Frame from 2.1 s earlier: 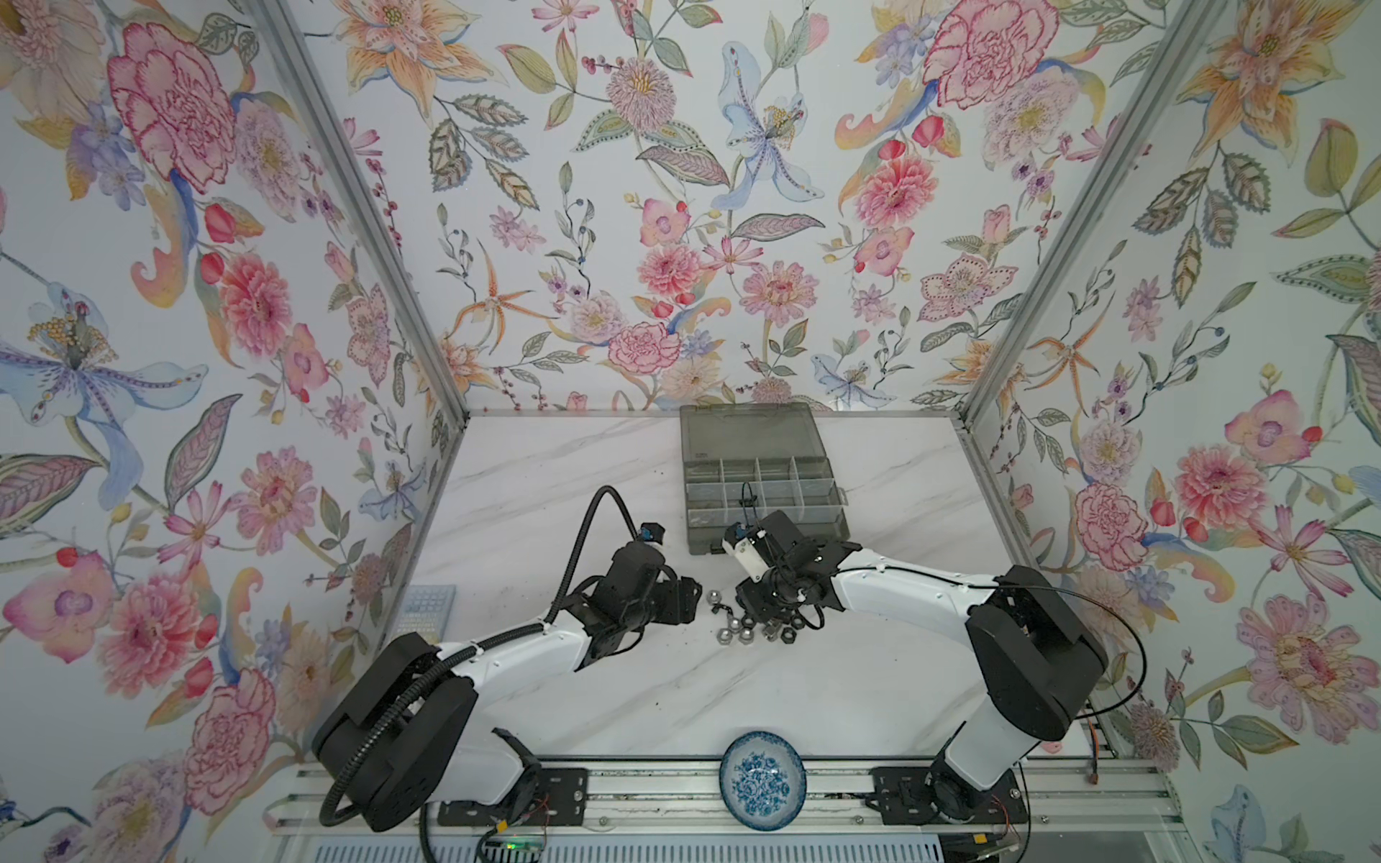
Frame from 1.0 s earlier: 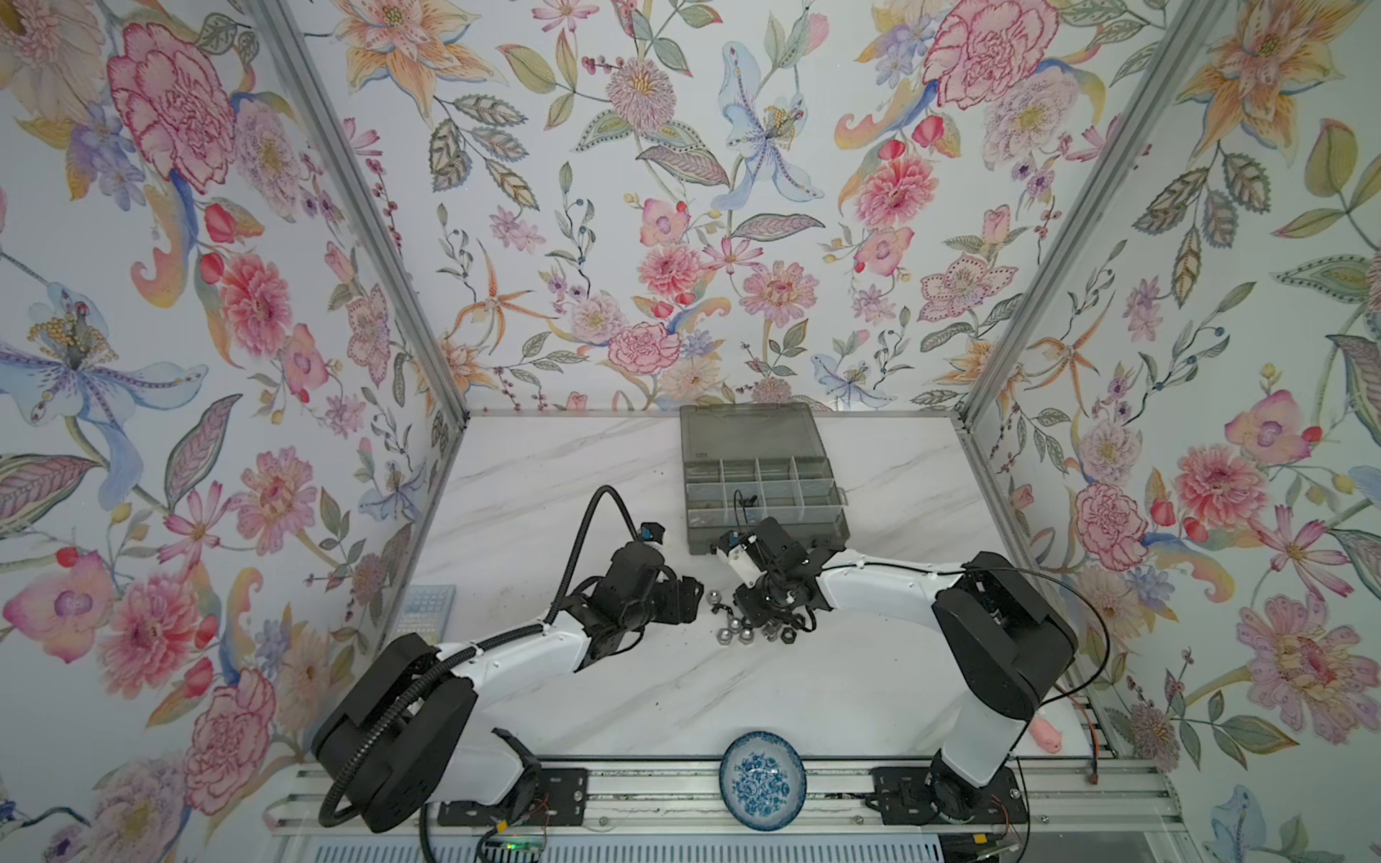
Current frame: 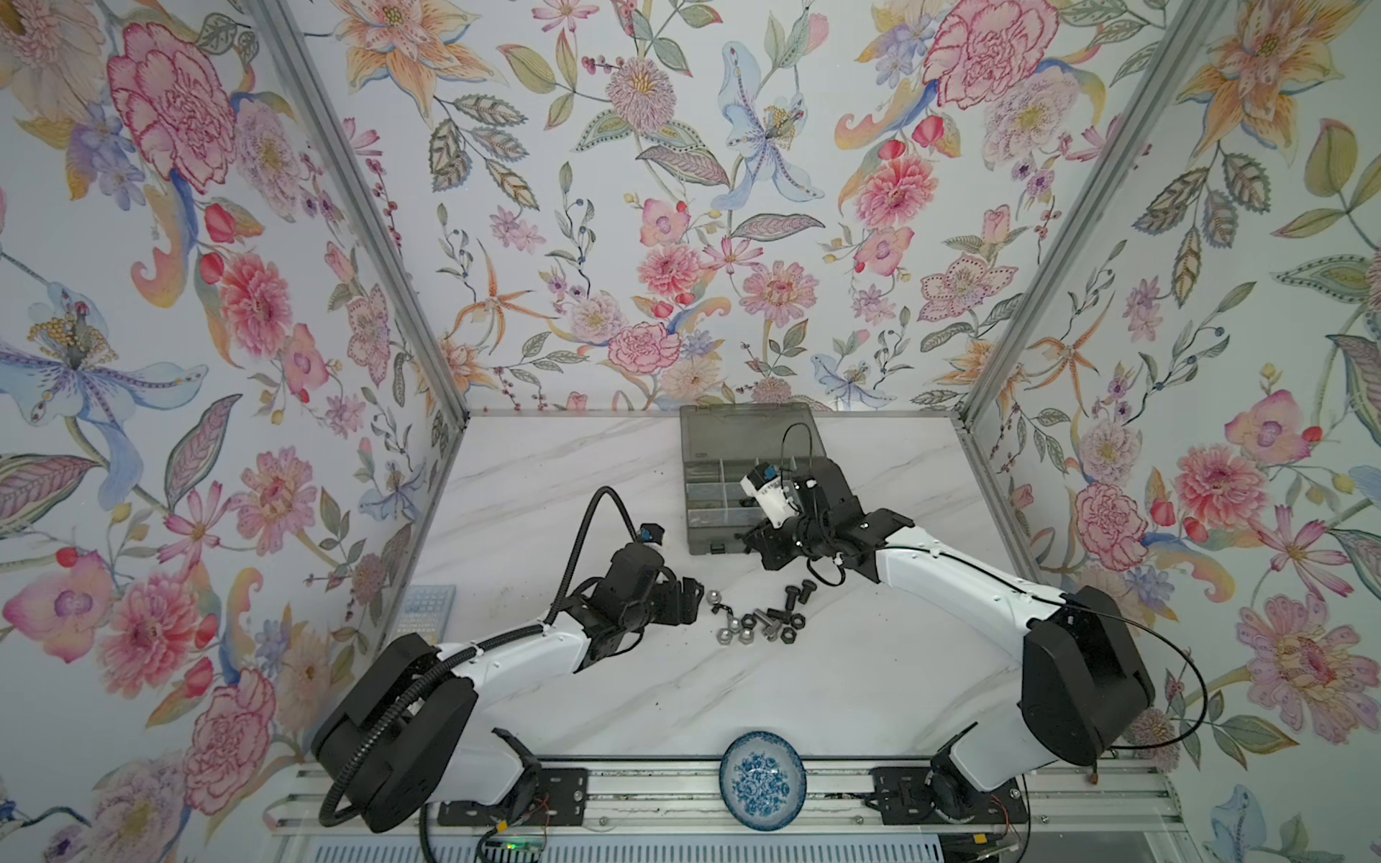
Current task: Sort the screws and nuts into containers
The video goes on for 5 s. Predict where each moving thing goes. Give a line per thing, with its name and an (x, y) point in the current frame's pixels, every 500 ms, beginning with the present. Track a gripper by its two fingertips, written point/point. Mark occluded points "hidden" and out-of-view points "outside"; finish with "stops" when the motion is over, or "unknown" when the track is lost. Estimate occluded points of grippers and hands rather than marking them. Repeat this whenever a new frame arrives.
black wing nut: (747, 546) (746, 501) (743, 501) (742, 501) (742, 501) hidden (742, 501) stops
right gripper: (749, 548)/(744, 537) (751, 501)/(746, 492) (746, 502)/(741, 494) (745, 503)/(739, 493) (745, 504)/(736, 489) (740, 523)/(730, 508) (735, 585)/(726, 570) (725, 615)/(716, 600) stops

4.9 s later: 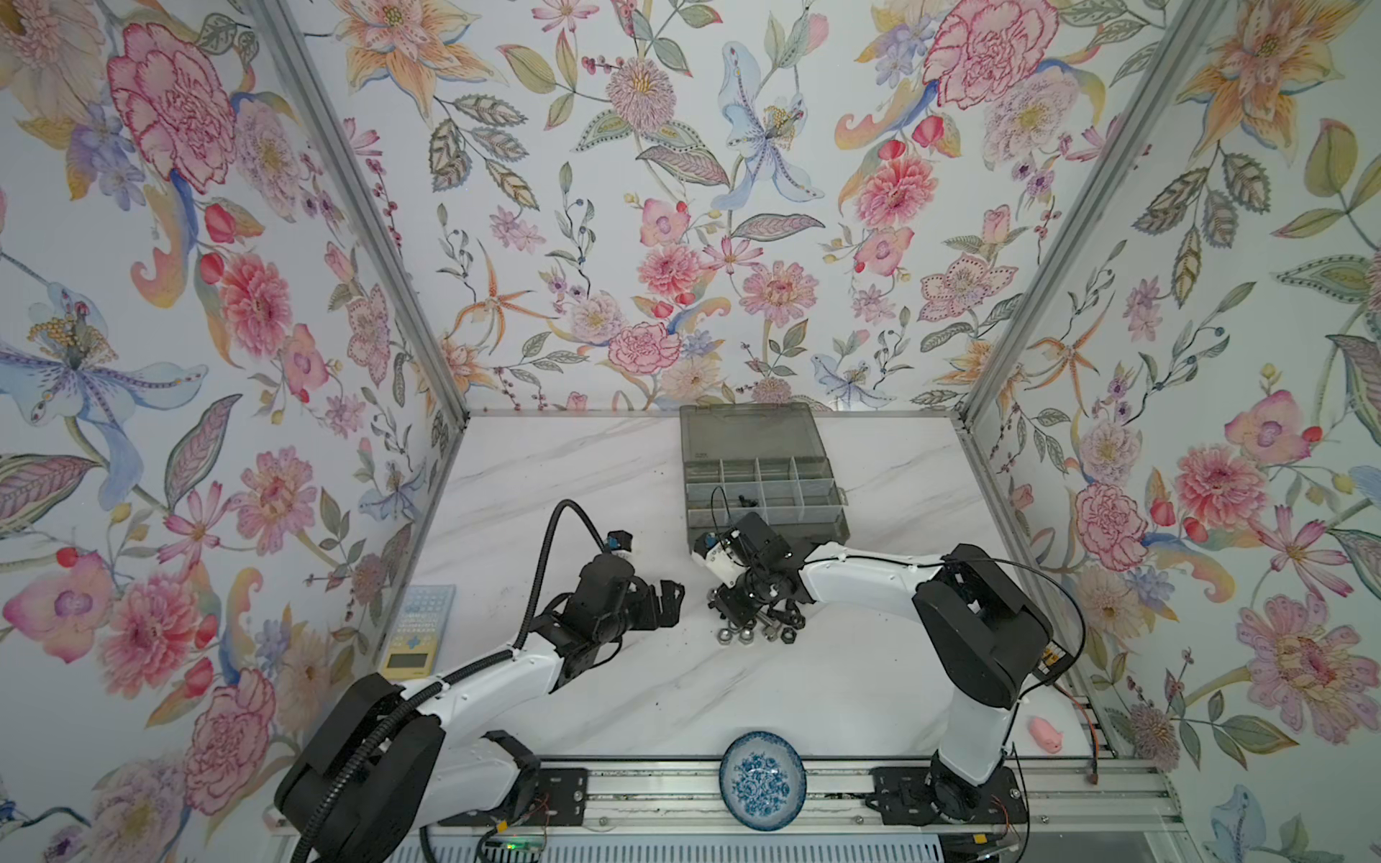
black wing nut: (721, 608) (732, 575) (742, 539) (740, 507) stops
right gripper: (723, 613)/(716, 604) (734, 579)/(729, 569) (744, 542)/(740, 532) (743, 511)/(738, 502) (742, 503)/(738, 494) (744, 504)/(736, 496) (748, 505)/(741, 495) (766, 538)/(758, 526) (761, 592)/(752, 582) (751, 625)/(740, 616) (749, 632)/(740, 624)

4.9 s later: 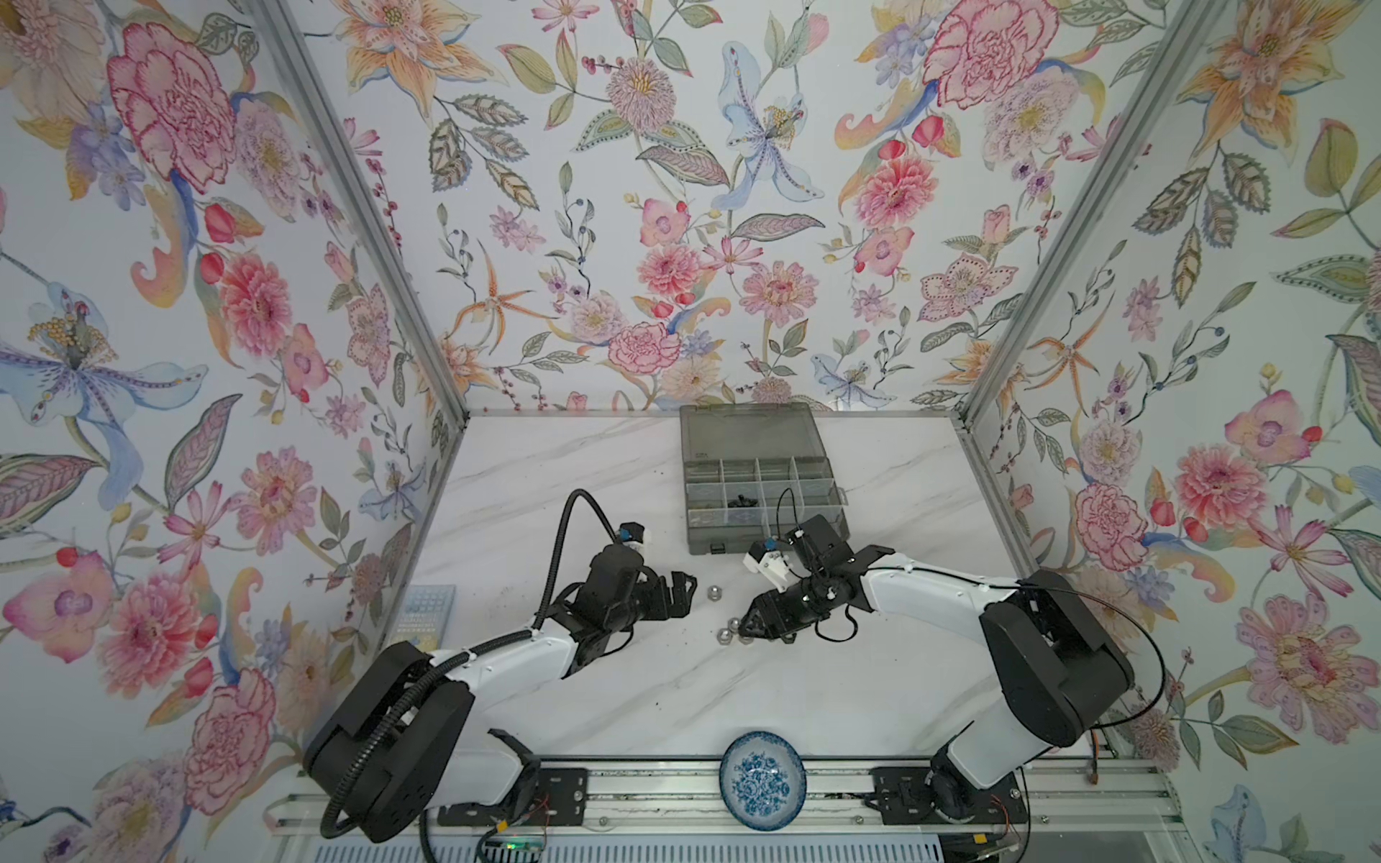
black hex nut: hidden hidden (746, 621) (745, 621) (746, 619) (749, 617) (751, 610) (754, 576) (757, 542) (771, 499) (777, 489)
right gripper: (749, 632)/(740, 624) (749, 634)/(740, 624) (748, 627)/(740, 619) (747, 625)/(739, 617) (749, 624)/(742, 615) (751, 621)/(745, 613) (754, 615)/(747, 606) (756, 580)/(751, 572) (759, 546)/(755, 538) (773, 503)/(767, 494) (779, 492)/(773, 483)

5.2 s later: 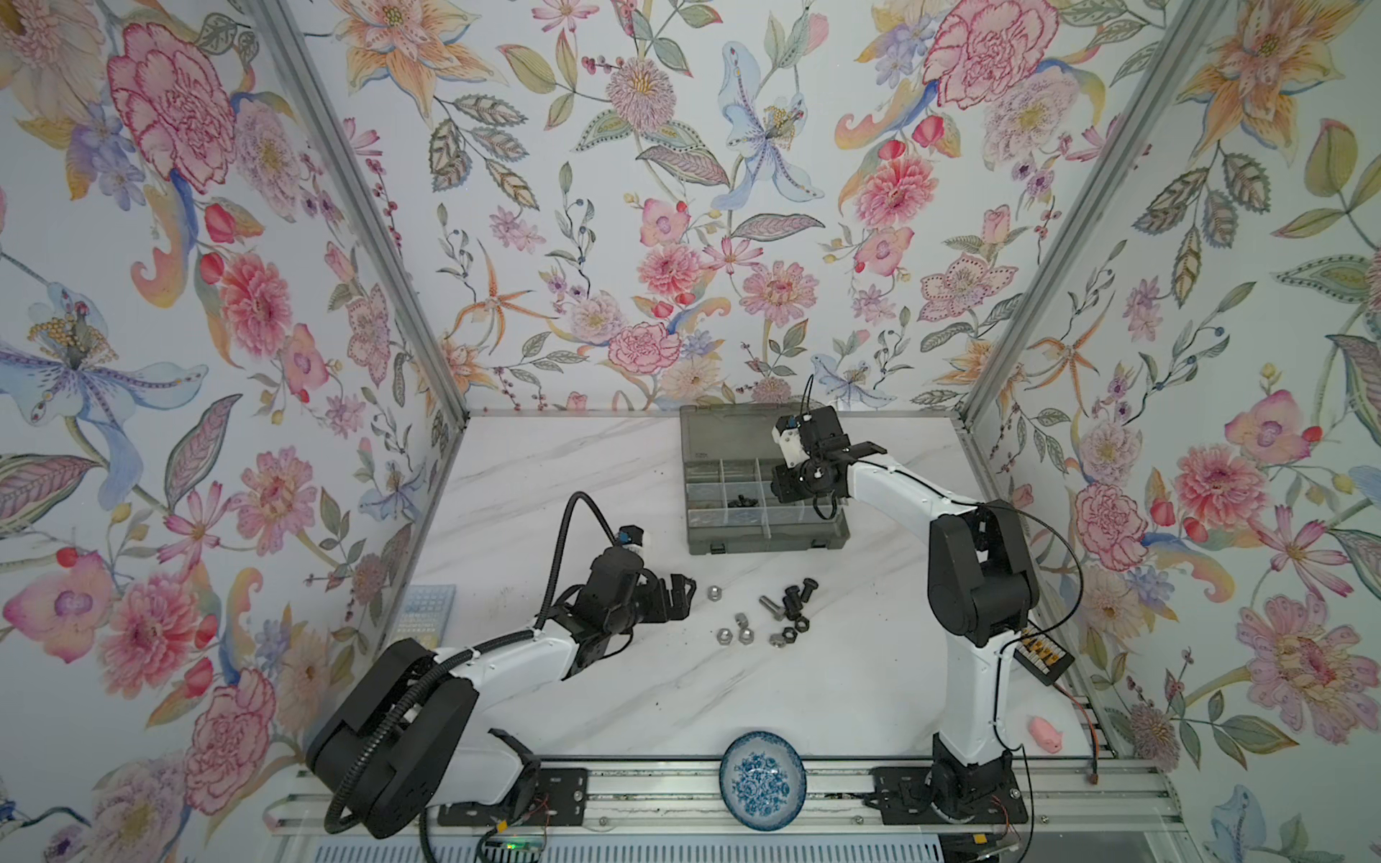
right gripper: (779, 494)/(773, 485) (781, 498)/(773, 485) (795, 561)/(786, 545) (798, 606)/(790, 590) (800, 645)/(793, 628) (793, 644)/(788, 627) (787, 642)/(782, 625) (782, 636)/(778, 620) (778, 633)/(775, 619) (775, 630)/(773, 619) (779, 604)/(777, 593)

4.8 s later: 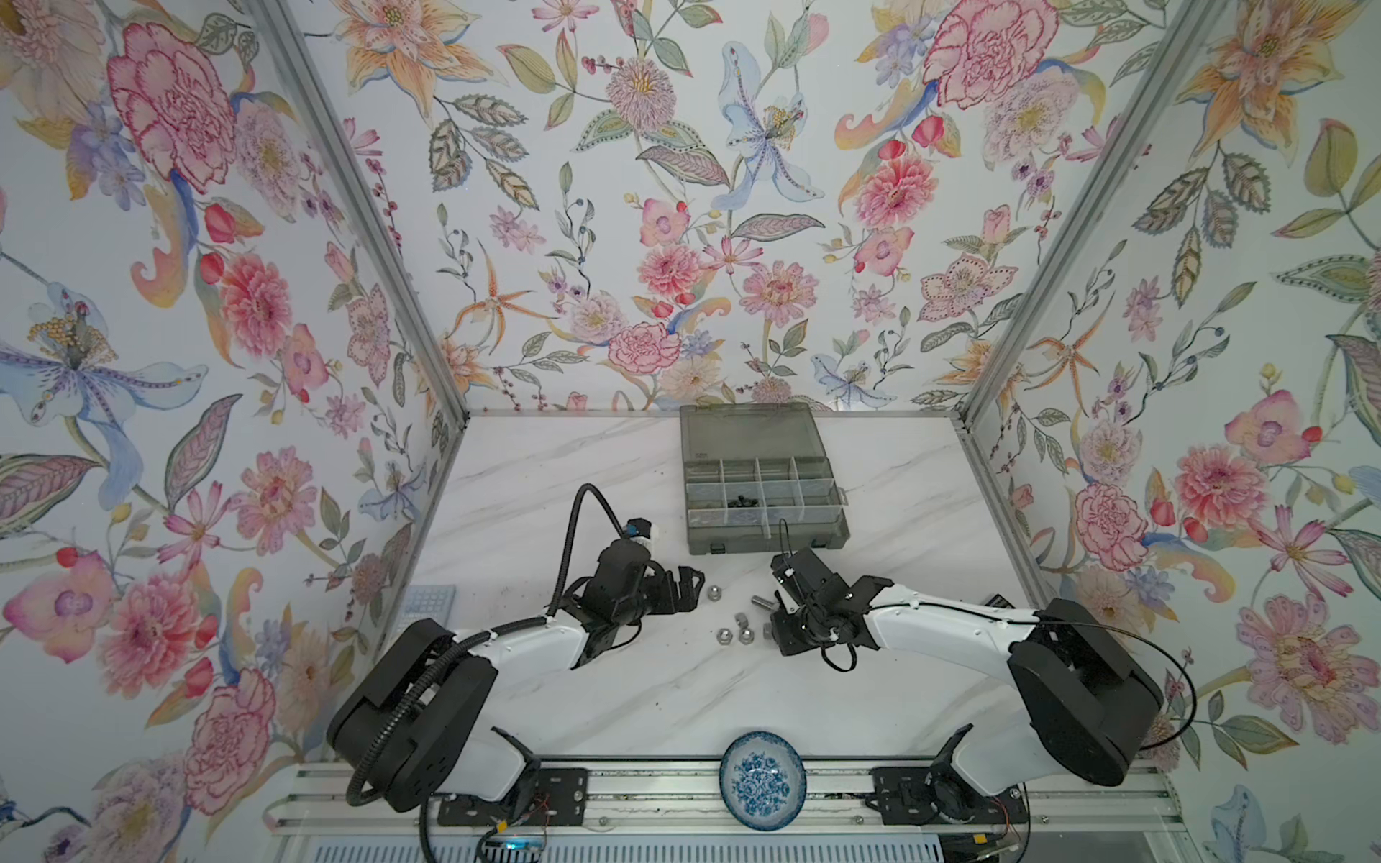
right gripper: (777, 630)/(775, 619) (783, 565)/(780, 554) (789, 500)/(785, 490) (782, 494)/(775, 483) (781, 494)/(773, 483) (792, 500)/(783, 488) (801, 561)/(794, 547) (797, 614)/(791, 599) (790, 623)/(784, 608) stops

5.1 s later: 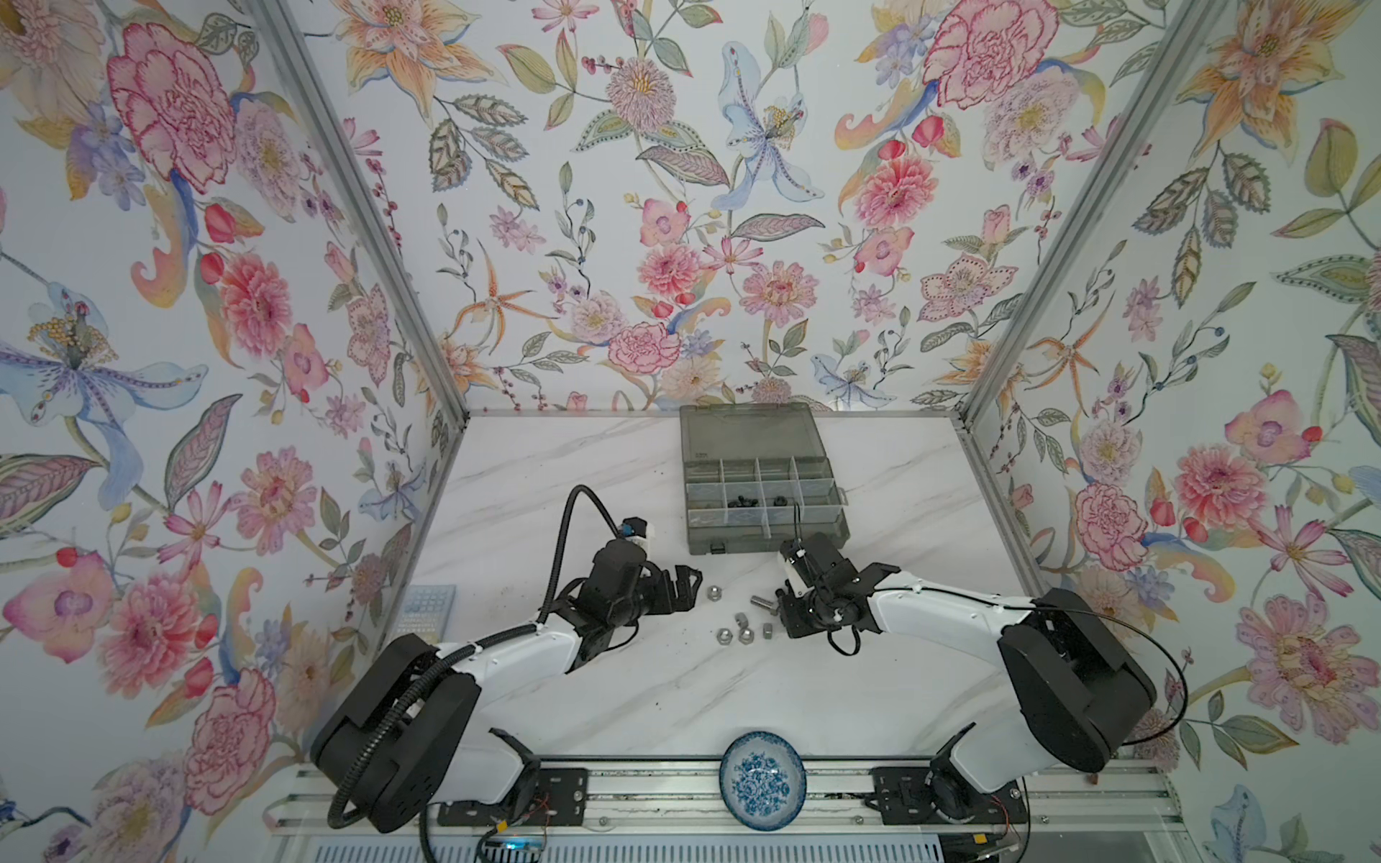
black hex nut: hidden (794, 544) (782, 493) stops
right gripper: (788, 619)/(783, 608) (796, 548)/(790, 539) (785, 497)/(780, 486) (781, 500)/(776, 489) (779, 509)/(772, 498) (777, 540)/(769, 528) (775, 572)/(766, 559) (764, 606)/(760, 590) (760, 624)/(758, 607) stops

